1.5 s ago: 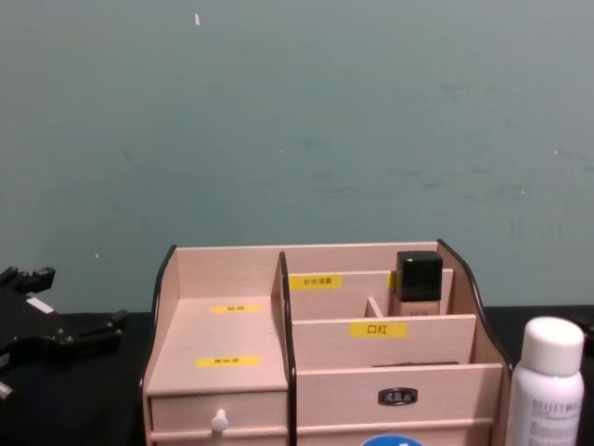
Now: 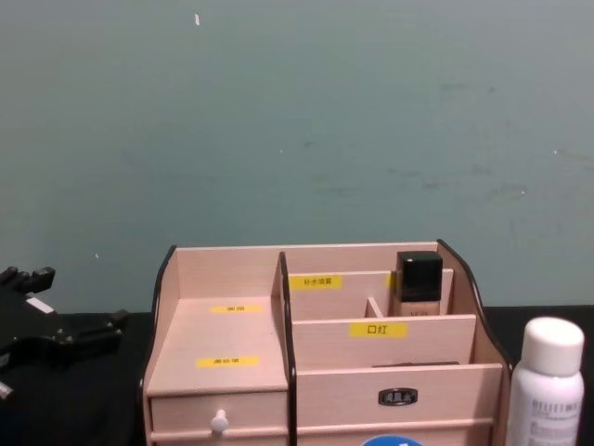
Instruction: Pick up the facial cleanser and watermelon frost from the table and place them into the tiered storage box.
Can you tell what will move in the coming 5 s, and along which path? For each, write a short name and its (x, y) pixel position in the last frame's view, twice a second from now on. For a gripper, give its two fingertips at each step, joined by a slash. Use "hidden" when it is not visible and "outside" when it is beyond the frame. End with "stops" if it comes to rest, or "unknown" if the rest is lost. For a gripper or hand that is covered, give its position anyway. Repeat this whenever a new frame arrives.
robot's right gripper: outside outside outside outside (555, 421)/outside (529, 421)/(584, 378) (508, 420)/(563, 378) (489, 414)/(542, 374) (486, 414)/(539, 375) (495, 405)/(530, 380) (496, 404)/(528, 381)

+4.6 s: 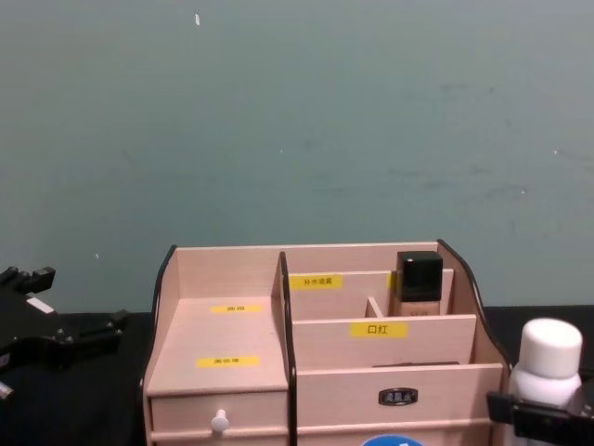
white spray bottle: (540, 425) (540, 425) (543, 405) (534, 330) (469, 240) (392, 210) (354, 213) (344, 219) (343, 233) (343, 251) (342, 268)
robot's right gripper: (496, 404)/(528, 381) (496, 404)/(528, 381) (500, 393)/(532, 370) (499, 316)/(531, 294) (428, 203)/(462, 188) (346, 190)/(381, 176) (313, 197)/(348, 182) (305, 201)/(340, 186) (309, 214)/(343, 200) (309, 236)/(343, 222) (307, 253)/(341, 239)

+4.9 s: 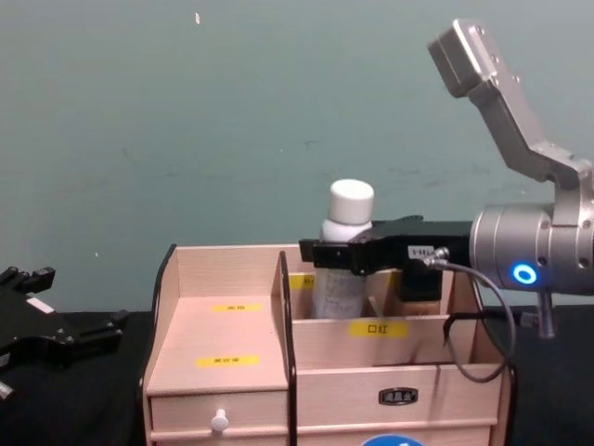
white spray bottle: (343, 266) (341, 276) (338, 283) (331, 286) stops
robot's right gripper: (308, 249)/(341, 235) (307, 265)/(340, 250) (304, 265)/(342, 248) (299, 264)/(354, 239) (335, 268)/(392, 239) (392, 405)/(451, 358) outside outside/(445, 443) outside/(427, 441) outside/(419, 439) outside/(422, 435)

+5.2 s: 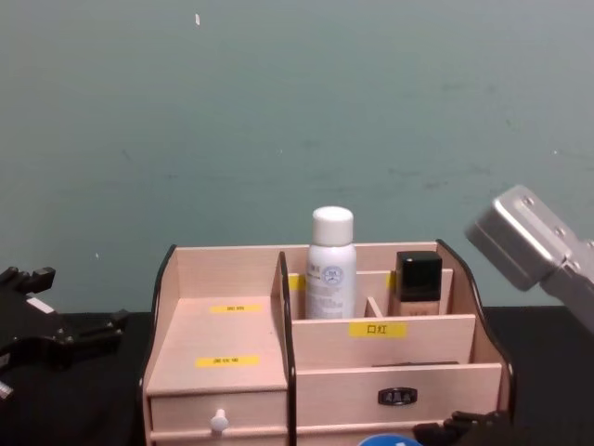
clear jar with blue lid: (389, 444) (387, 444) (385, 444) (385, 444) (382, 444) (370, 440) (314, 410) (248, 376) (226, 330) (228, 315) (233, 317)
robot's right gripper: outside/(421, 438) outside/(421, 440) outside outside outside outside/(404, 405) (301, 402)/(345, 356) (226, 374)/(274, 331) (203, 316)/(251, 282) (205, 305)/(252, 275) (212, 305)/(258, 275)

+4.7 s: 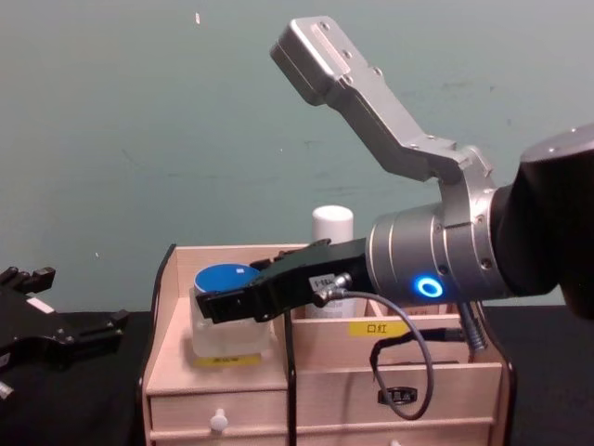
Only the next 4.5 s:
clear jar with blue lid: (230, 312) (235, 321) (233, 325) stops
robot's right gripper: (209, 303)/(256, 273) (213, 312)/(260, 282) (210, 314)/(264, 280) (206, 299)/(271, 259) (225, 219)/(295, 182) (387, 186)/(461, 154) (513, 196)/(588, 171) (525, 233)/outside (528, 250)/outside (527, 248)/outside

